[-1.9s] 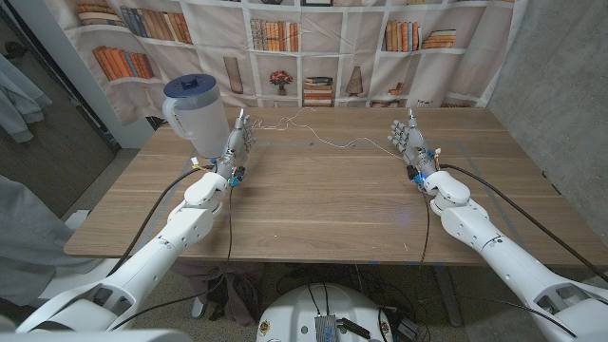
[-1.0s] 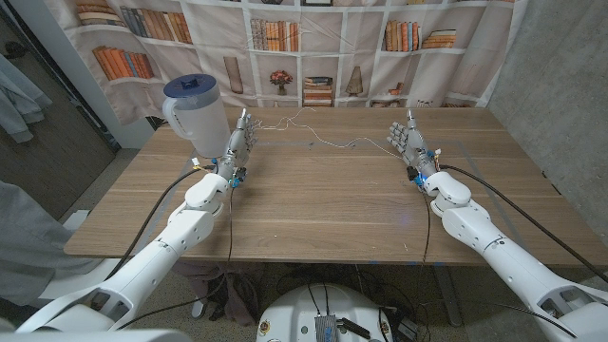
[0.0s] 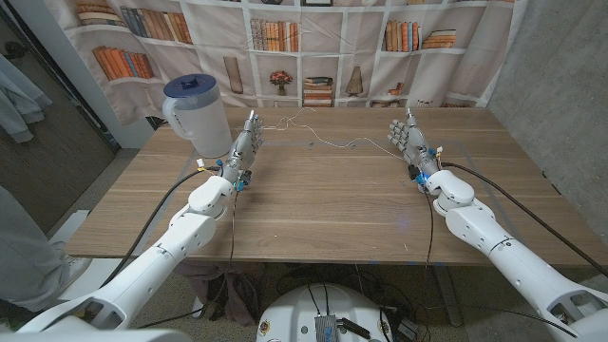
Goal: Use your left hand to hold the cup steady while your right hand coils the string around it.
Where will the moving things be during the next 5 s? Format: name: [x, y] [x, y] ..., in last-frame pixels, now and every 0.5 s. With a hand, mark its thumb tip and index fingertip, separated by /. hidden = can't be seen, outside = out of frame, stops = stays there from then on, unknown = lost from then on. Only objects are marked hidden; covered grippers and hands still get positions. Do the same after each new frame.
left robot hand: [253, 110]/[257, 116] [256, 113]/[257, 117] [259, 115]/[257, 118] [262, 118]/[257, 119] [260, 116]/[253, 116] [252, 118]/[246, 116] [245, 124]/[236, 121] [239, 128]/[228, 124] [232, 130]/[219, 125] [223, 131]/[207, 125] [215, 131]/[195, 125]

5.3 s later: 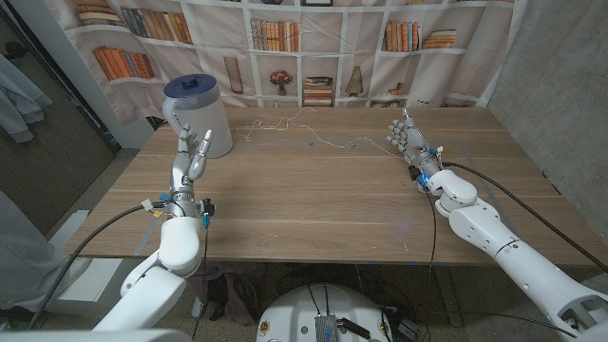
left robot hand: [210, 131]/[187, 125] [206, 130]/[183, 124] [196, 129]/[172, 122] [189, 126]/[164, 118] [183, 123]/[159, 115] [178, 120]/[155, 114] [174, 117]/[151, 112] [171, 113]/[146, 109] [168, 111]/[143, 107] [174, 116]/[150, 107] [178, 118]/[153, 108]

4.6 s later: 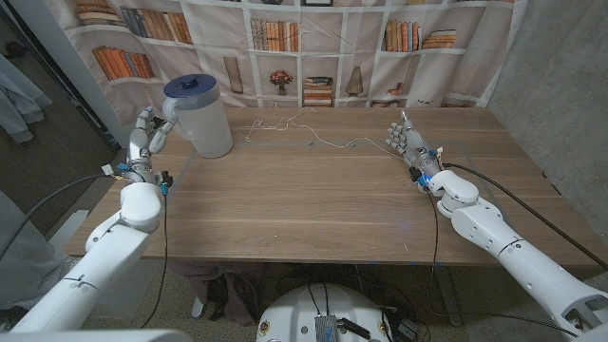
left robot hand: [176, 118]/[152, 107] [178, 118]/[154, 108] [181, 118]/[155, 108] [181, 116]/[157, 107] [182, 115]/[160, 107] [185, 114]/[164, 110] [187, 115]/[168, 112] [191, 116]/[173, 113] [196, 118]/[176, 113] [198, 118]/[178, 114] [193, 113]/[176, 114]

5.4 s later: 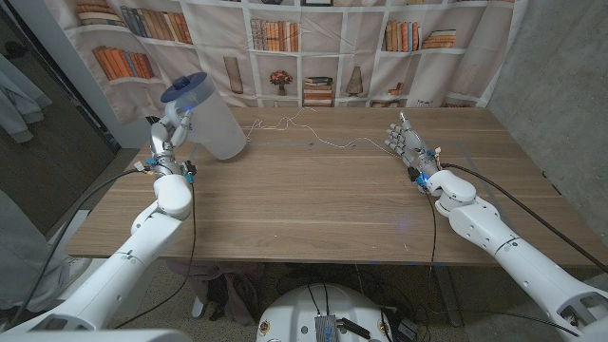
translucent pitcher with blue lid: [205, 116] [213, 109] [225, 101] [238, 93] [246, 93] [254, 94] [265, 97] [271, 100] [274, 100] stops
left robot hand: [190, 112]/[175, 114] [193, 105]/[179, 111] [200, 98]/[185, 108] [212, 93]/[197, 106] [217, 94]/[204, 109] [224, 97]/[213, 113] [233, 102]/[224, 117] [239, 106]/[232, 121] [241, 108]/[236, 123] stops
right robot hand: [402, 113]/[391, 125] [401, 113]/[390, 126] [401, 113]/[390, 125] [403, 112]/[392, 125] [403, 113]/[392, 126] [405, 114]/[393, 127] [407, 115]/[395, 128] [410, 116]/[398, 128] [412, 116]/[401, 128] [415, 112]/[406, 123] [416, 114]/[410, 128]

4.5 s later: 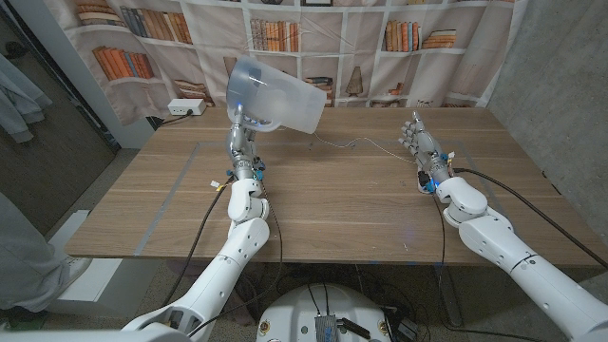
translucent pitcher with blue lid: [274, 96] [275, 96] [277, 96] [278, 96] [279, 96] [280, 96] [284, 97] [289, 96] stops
left robot hand: [240, 105]/[237, 121] [242, 107]/[239, 121] [243, 108]/[242, 122] [244, 108]/[243, 122] [244, 108]/[244, 122] [245, 109]/[247, 122] [249, 109]/[252, 122] [253, 109]/[256, 122] stops
right robot hand: [415, 112]/[406, 123] [416, 114]/[410, 128] [417, 116]/[414, 132] [419, 117]/[419, 135] [422, 118]/[424, 137] [425, 121]/[430, 140] [427, 125]/[435, 144] [425, 131]/[438, 146] [421, 138]/[436, 148] [417, 145]/[435, 151] [412, 152]/[433, 153]

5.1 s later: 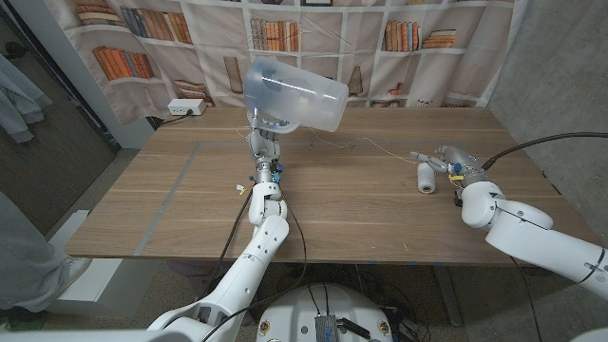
translucent pitcher with blue lid: [293, 95] [293, 95] [286, 94] [277, 94] [269, 94] stops
left robot hand: [256, 109]/[260, 122] [255, 108]/[259, 122] [248, 109]/[253, 122] [240, 109]/[246, 122] [231, 110]/[239, 122] stops
right robot hand: [410, 154]/[432, 153] [409, 158]/[432, 157] [414, 162]/[434, 161] [417, 166]/[436, 165] [416, 169]/[437, 168] [415, 172]/[436, 170] [415, 174]/[435, 173] [412, 177]/[414, 178] [412, 179]/[409, 182] [419, 181]/[412, 185] [423, 184]/[413, 187]

